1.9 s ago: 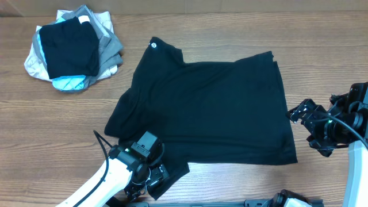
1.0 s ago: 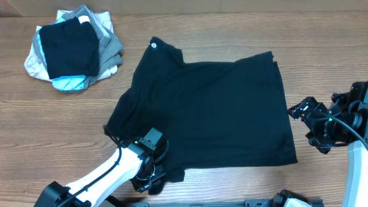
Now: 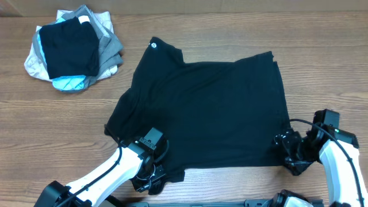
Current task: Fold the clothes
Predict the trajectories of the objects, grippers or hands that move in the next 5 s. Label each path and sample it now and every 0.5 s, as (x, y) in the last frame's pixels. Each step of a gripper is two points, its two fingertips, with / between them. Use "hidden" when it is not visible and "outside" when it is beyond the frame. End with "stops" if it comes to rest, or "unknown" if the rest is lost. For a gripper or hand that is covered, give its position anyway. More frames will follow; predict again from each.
black t-shirt: (204, 114) (204, 114) (204, 114) (203, 116) (201, 111) (201, 103) (201, 98) stops
robot's left gripper: (155, 184)/(155, 184) (155, 184)/(155, 184) (156, 184)/(156, 184) (153, 184)/(153, 184) (152, 166)/(152, 166) (155, 136)/(155, 136) (148, 123)/(148, 123) (133, 120)/(158, 112) (139, 120)/(167, 113) (142, 133)/(167, 125) (141, 131)/(162, 122)
robot's right gripper: (271, 144)/(283, 165) (270, 150)/(281, 169) (270, 151)/(277, 165) (273, 163)/(273, 163) (285, 147)/(285, 148) (285, 131)/(286, 132) (275, 114)/(276, 116) (266, 99)/(279, 121) (264, 94)/(280, 116) (249, 106)/(269, 126) (246, 106)/(267, 125)

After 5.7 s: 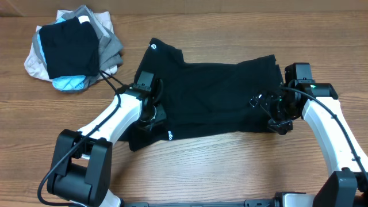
robot's left gripper: (156, 122)/(158, 121) (157, 106)/(159, 105) (140, 114)/(165, 109) (159, 125)/(160, 125) (155, 114)/(155, 114) (132, 106)/(146, 103) (123, 111)/(147, 107) (125, 127)/(148, 123) (124, 128)/(149, 124) (123, 128)/(149, 123) (117, 128)/(143, 122)
robot's right gripper: (247, 107)/(267, 126) (248, 106)/(269, 125) (248, 108)/(268, 127) (248, 110)/(268, 128) (248, 110)/(268, 128) (249, 111)/(270, 129) (240, 116)/(248, 121) (213, 116)/(213, 116) (206, 117)/(207, 117) (211, 114)/(212, 115) (232, 107)/(234, 108)

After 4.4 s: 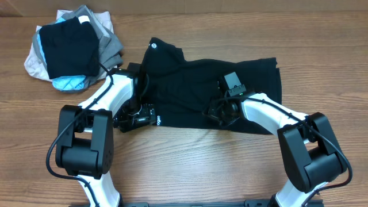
black t-shirt: (196, 93) (197, 91) (195, 93) (189, 97) (188, 98) (188, 98) (188, 98) (188, 98) (187, 96) stops
robot's left gripper: (124, 128)/(149, 124) (120, 128)/(145, 123) (111, 129)/(136, 121) (92, 138)/(117, 127) (101, 123)/(127, 113) (134, 118)/(144, 116) (138, 117)/(143, 116) (139, 119)/(144, 118) (137, 119)/(143, 117) (127, 118)/(133, 116) (122, 118)/(129, 116)
robot's right gripper: (210, 115)/(211, 116) (226, 107)/(228, 108) (239, 108)/(242, 110) (249, 110)/(249, 110) (229, 119)/(230, 119) (202, 120)/(202, 120) (195, 125)/(195, 125) (194, 127)/(194, 127) (200, 120)/(200, 120) (208, 114)/(208, 114) (224, 112)/(226, 112)

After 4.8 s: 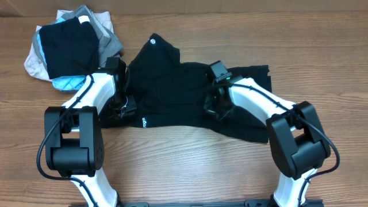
robot's left gripper: (123, 118)/(129, 116) (118, 118)/(126, 115) (113, 119)/(124, 115) (112, 119)/(124, 115) (112, 119)/(124, 115) (112, 119)/(124, 115) (112, 119)/(124, 115) (112, 119)/(124, 115) (105, 113)/(125, 106) (144, 109)/(156, 107) (158, 116)/(159, 116)
robot's right gripper: (214, 114)/(215, 114) (231, 114)/(234, 115) (242, 123)/(255, 126) (245, 123)/(263, 130) (246, 125)/(255, 129) (256, 120)/(258, 121) (258, 110)/(260, 112) (260, 100)/(271, 109) (269, 91)/(285, 104) (237, 114)/(251, 122) (236, 118)/(247, 125)

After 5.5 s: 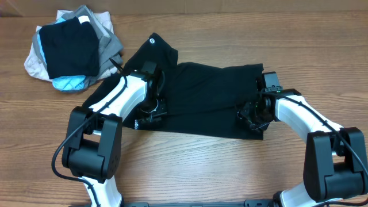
black t-shirt: (181, 97) (181, 97) (181, 95) (181, 95) (183, 97) (194, 103) (206, 108) (206, 108) (206, 109) (203, 111) (194, 115)
robot's left gripper: (159, 121)/(159, 121) (156, 112)/(156, 112) (150, 104)/(152, 103) (132, 94)/(142, 91) (111, 93)/(135, 88) (106, 106)/(134, 101) (141, 115)/(154, 115) (145, 122)/(149, 122) (124, 125)/(128, 124) (112, 133)/(115, 131) (103, 142)/(107, 139)
robot's right gripper: (236, 118)/(247, 125) (236, 118)/(247, 125) (238, 119)/(248, 125) (243, 123)/(248, 126) (247, 128)/(251, 131) (268, 134)/(271, 138) (281, 135)/(284, 139) (281, 135)/(284, 140) (281, 135)/(284, 140) (277, 136)/(280, 139) (275, 137)/(278, 140)

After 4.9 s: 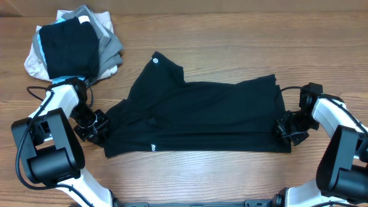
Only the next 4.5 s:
robot's left gripper: (103, 142)/(106, 139) (105, 133)/(122, 122) (100, 112)/(123, 100) (153, 55)/(173, 47) (164, 64)/(181, 56) (168, 66)/(175, 63) (170, 67)/(170, 67) stops
robot's right gripper: (275, 137)/(278, 140) (283, 119)/(297, 136) (285, 104)/(303, 125) (258, 93)/(277, 110) (242, 97)/(265, 111) (241, 98)/(263, 112) (265, 68)/(284, 84) (260, 71)/(280, 84) (266, 78)/(275, 83) (271, 84)/(271, 84)

